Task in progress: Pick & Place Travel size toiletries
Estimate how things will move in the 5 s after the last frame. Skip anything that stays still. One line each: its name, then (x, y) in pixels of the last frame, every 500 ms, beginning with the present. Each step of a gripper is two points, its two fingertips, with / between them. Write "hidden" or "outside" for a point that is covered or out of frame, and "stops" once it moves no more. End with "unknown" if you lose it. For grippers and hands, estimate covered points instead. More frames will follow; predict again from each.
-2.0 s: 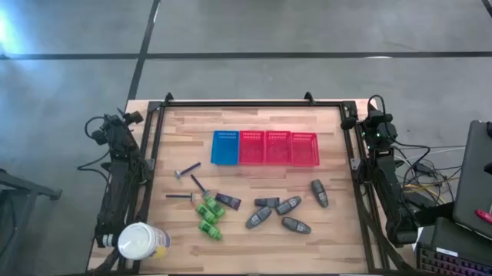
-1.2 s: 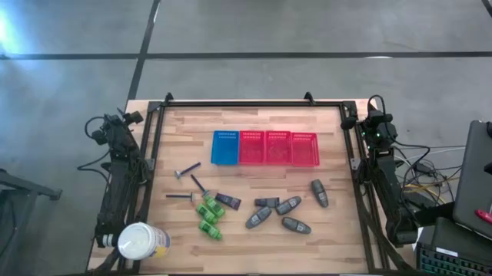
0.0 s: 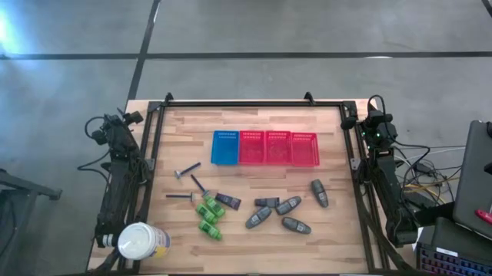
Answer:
gray roll-on bottle: (319, 193) (319, 193) (319, 193) (319, 193) (319, 193) (319, 193) (319, 193) (319, 193) (320, 194) (315, 182) (307, 166)
robot's right gripper: (351, 106)/(367, 105) (352, 105)/(367, 105) (342, 103)/(338, 109) (311, 133)/(316, 139) (297, 167)/(309, 165) (304, 189)/(318, 183) (312, 196)/(326, 189) (310, 195)/(324, 188) (314, 193)/(321, 189) (300, 163)/(307, 163) (300, 146)/(307, 145)

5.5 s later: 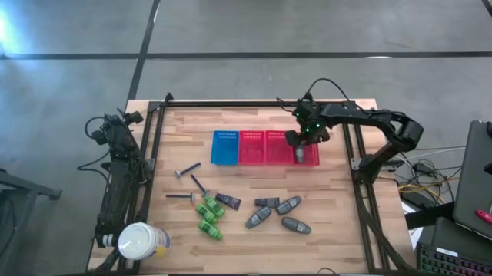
gray roll-on bottle: (288, 205) (288, 205) (288, 205) (288, 205) (288, 205) (288, 204) (290, 193) (297, 171) (306, 153) stops
robot's right gripper: (293, 147)/(303, 146) (294, 155)/(305, 149) (300, 208)/(306, 197) (295, 218)/(295, 203) (292, 215)/(286, 199) (287, 208)/(283, 196) (285, 199)/(285, 190) (294, 164)/(303, 162) (300, 144)/(309, 144) (300, 149)/(313, 148) (295, 187)/(302, 174)

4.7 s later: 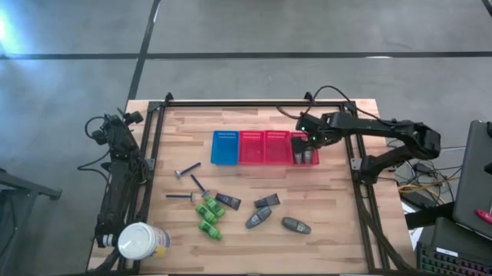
gray roll-on bottle: (296, 225) (296, 225) (296, 225) (296, 223) (298, 213) (299, 202) (304, 169) (306, 150) stops
robot's left gripper: (106, 115)/(117, 110) (106, 115)/(117, 110) (106, 115)/(117, 110) (106, 115)/(117, 110) (106, 115)/(117, 110) (106, 115)/(117, 110) (106, 115)/(117, 110) (105, 116)/(116, 111) (129, 104)/(133, 99) (163, 104)/(172, 106) (196, 119)/(201, 122)
robot's right gripper: (298, 150)/(312, 146) (296, 210)/(303, 195) (291, 231)/(295, 214) (289, 232)/(293, 219) (289, 227)/(292, 218) (290, 217)/(294, 208) (297, 156)/(306, 154) (298, 144)/(307, 144) (300, 143)/(314, 141) (296, 143)/(311, 142) (296, 143)/(309, 142)

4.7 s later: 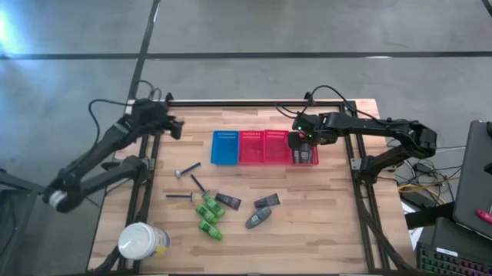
disposable razor: (187, 170) (187, 170) (187, 170) (187, 170) (187, 170) (188, 170) (199, 164) (241, 136) (249, 141) (253, 147) (254, 150)
robot's left gripper: (176, 117)/(184, 122) (198, 120)/(203, 124) (187, 137)/(194, 143) (184, 158)/(190, 166) (183, 166)/(188, 174) (186, 168)/(187, 170) (197, 165)/(197, 165) (241, 141)/(241, 141) (254, 140)/(254, 140) (251, 144)/(254, 144) (229, 155)/(234, 161)
robot's right gripper: (296, 143)/(311, 142) (296, 143)/(309, 142) (296, 143)/(309, 142) (295, 143)/(310, 142) (295, 143)/(309, 141) (296, 143)/(308, 142) (297, 143)/(308, 141) (298, 139)/(310, 138) (301, 131)/(316, 130) stops

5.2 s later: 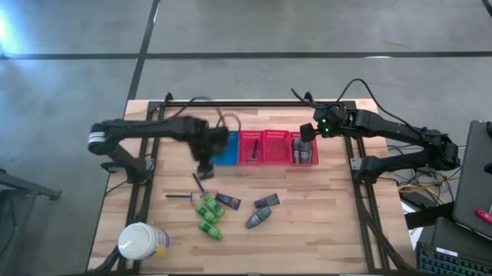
disposable razor: (181, 196) (181, 196) (181, 196) (181, 196) (191, 185) (224, 157) (245, 145) (249, 149) stops
robot's left gripper: (207, 164)/(208, 172) (187, 187)/(186, 197) (182, 191)/(182, 203) (183, 191)/(184, 198) (192, 198)/(193, 198) (229, 142)/(229, 142) (252, 138)/(252, 138) (247, 139)/(252, 139) (216, 160)/(214, 169) (202, 174)/(196, 180) (202, 182)/(196, 188)

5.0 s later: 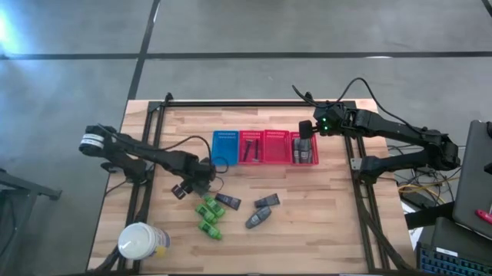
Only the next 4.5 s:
disposable razor: (200, 185) hidden (238, 140) (251, 142) (254, 150) stops
small green bottle: (207, 214) (207, 214) (207, 214) (207, 214) (207, 214) (207, 214) (207, 214) (207, 214) (209, 214) (214, 183)
robot's left gripper: (202, 182)/(196, 188) (200, 187)/(200, 187) (226, 159)/(226, 159) (252, 138)/(253, 138) (249, 142)/(254, 141) (211, 175)/(207, 182) (204, 206)/(197, 214) (208, 206)/(200, 217) (205, 208)/(200, 214) (203, 195)/(202, 203)

